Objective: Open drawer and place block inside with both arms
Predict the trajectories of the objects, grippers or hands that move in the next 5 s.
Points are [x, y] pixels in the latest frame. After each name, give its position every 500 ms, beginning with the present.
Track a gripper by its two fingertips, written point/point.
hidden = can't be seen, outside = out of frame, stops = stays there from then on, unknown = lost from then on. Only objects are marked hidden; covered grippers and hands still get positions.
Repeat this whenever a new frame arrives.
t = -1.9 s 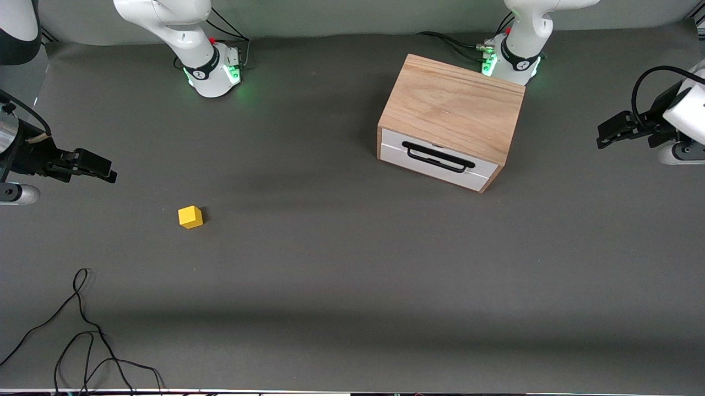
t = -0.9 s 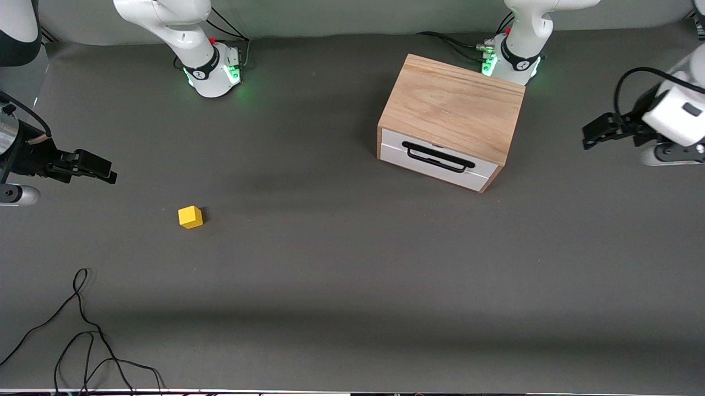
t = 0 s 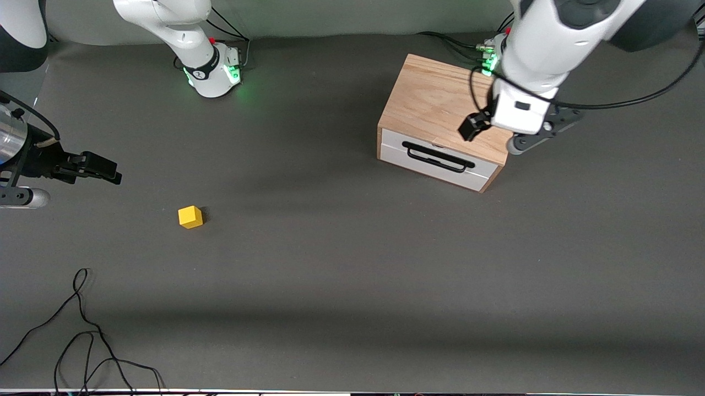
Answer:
yellow block: [191, 217] [191, 217] [191, 217] [191, 217] [191, 217] [190, 217] [188, 218] [180, 218] [151, 213] [122, 208] [97, 199]
white-fronted wooden drawer: [447, 132] [447, 132] [447, 132] [447, 132] [447, 132] [447, 132] [447, 132] [446, 134] [443, 141] [440, 149] [437, 157]
robot's left gripper: [469, 137]/[505, 117] [435, 146]/[455, 113] [433, 178]/[450, 145] [427, 196]/[442, 166] [429, 191]/[444, 163] [427, 190]/[442, 162] [426, 191]/[440, 163] [424, 194]/[438, 166] [420, 204]/[434, 176] [417, 212]/[431, 184] [413, 221]/[427, 192]
robot's right gripper: [77, 179]/[118, 180] [96, 184]/[134, 183] [131, 203]/[165, 202] [160, 211]/[190, 208] [172, 217]/[200, 212] [169, 220]/[196, 212] [172, 219]/[197, 212] [175, 220]/[191, 215] [155, 220]/[173, 216] [115, 208]/[136, 204] [81, 197]/[104, 193]

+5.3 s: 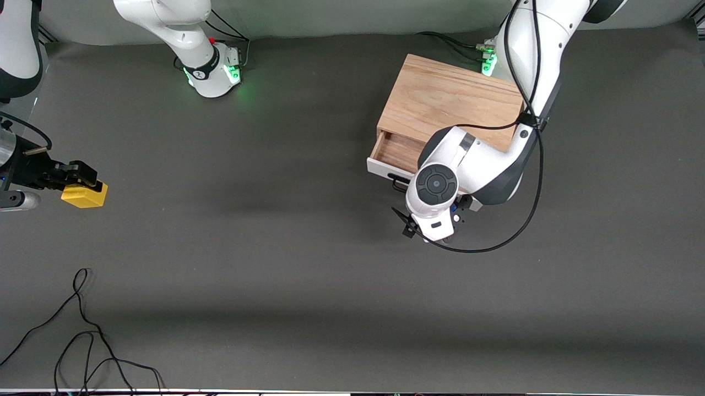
yellow block: [85, 194] [86, 194] [88, 194] [99, 196] [143, 203] [235, 203] [322, 181] [379, 156] [404, 145] [401, 162] [400, 166]
white-fronted wooden drawer: [435, 161] [431, 169] [428, 177] stops
robot's left gripper: [411, 226]/[425, 198] [407, 236]/[421, 207] [400, 250]/[414, 222] [424, 260]/[438, 228] [518, 205]/[548, 177] [590, 155]/[633, 141] [598, 128]/[645, 127] [599, 134]/[647, 135] [597, 144]/[645, 145] [596, 153]/[644, 155] [599, 154]/[647, 156]
robot's right gripper: [77, 190]/[99, 188] [79, 189]/[102, 189] [80, 189]/[102, 188] [84, 190]/[107, 190] [134, 197]/[157, 198] [231, 202]/[253, 202] [316, 179]/[338, 180] [371, 153]/[391, 152] [388, 150]/[407, 148] [390, 166]/[408, 165] [384, 171]/[410, 170]

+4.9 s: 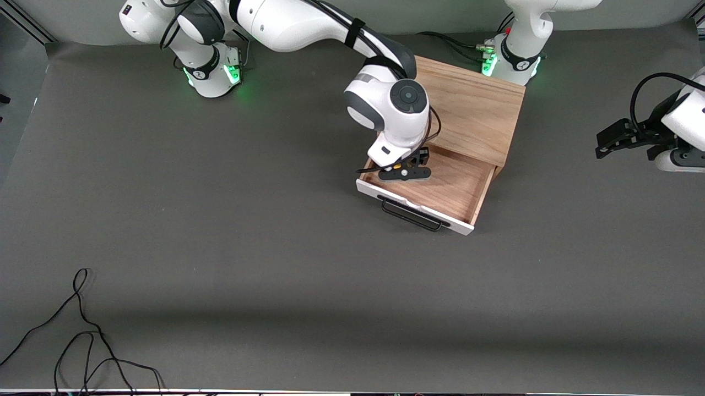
robot's right gripper: [385, 169]/[411, 168] [370, 175]/[404, 175] [283, 162]/[325, 164] [109, 184]/[157, 186] [74, 197]/[121, 200] [76, 198]/[123, 201] [57, 198]/[99, 202] [31, 172]/[76, 175] [33, 150]/[77, 150] [26, 152]/[70, 152] [41, 154]/[85, 151]

